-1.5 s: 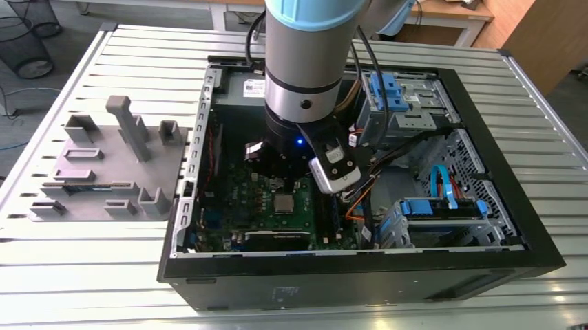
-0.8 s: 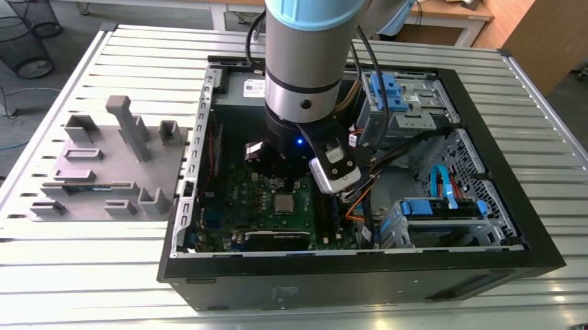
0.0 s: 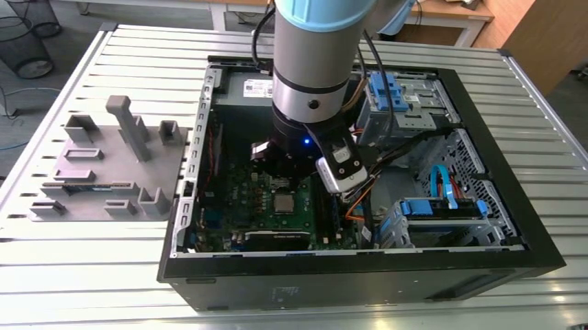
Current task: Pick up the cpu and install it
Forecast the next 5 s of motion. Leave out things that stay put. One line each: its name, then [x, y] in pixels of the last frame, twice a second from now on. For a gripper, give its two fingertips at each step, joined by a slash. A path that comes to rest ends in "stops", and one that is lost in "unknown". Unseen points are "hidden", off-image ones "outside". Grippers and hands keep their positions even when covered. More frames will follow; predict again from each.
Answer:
gripper: [296, 188]/[296, 188] [301, 188]/[301, 188] [301, 189]/[301, 189] [303, 189]/[302, 189] [305, 188]/[304, 188] [305, 186]/[305, 186] [306, 183]/[306, 184] [311, 182]/[310, 182] stops

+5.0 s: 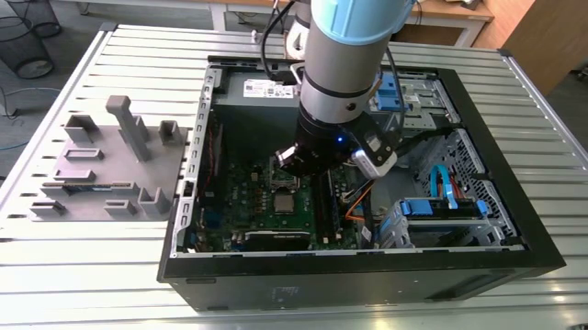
gripper: [315, 183]/[314, 183] [315, 183]/[315, 183] [315, 180]/[315, 181] [316, 177]/[315, 177] [317, 174]/[316, 174] [317, 171]/[317, 171] [317, 170]/[317, 170] [317, 168]/[316, 168] stops

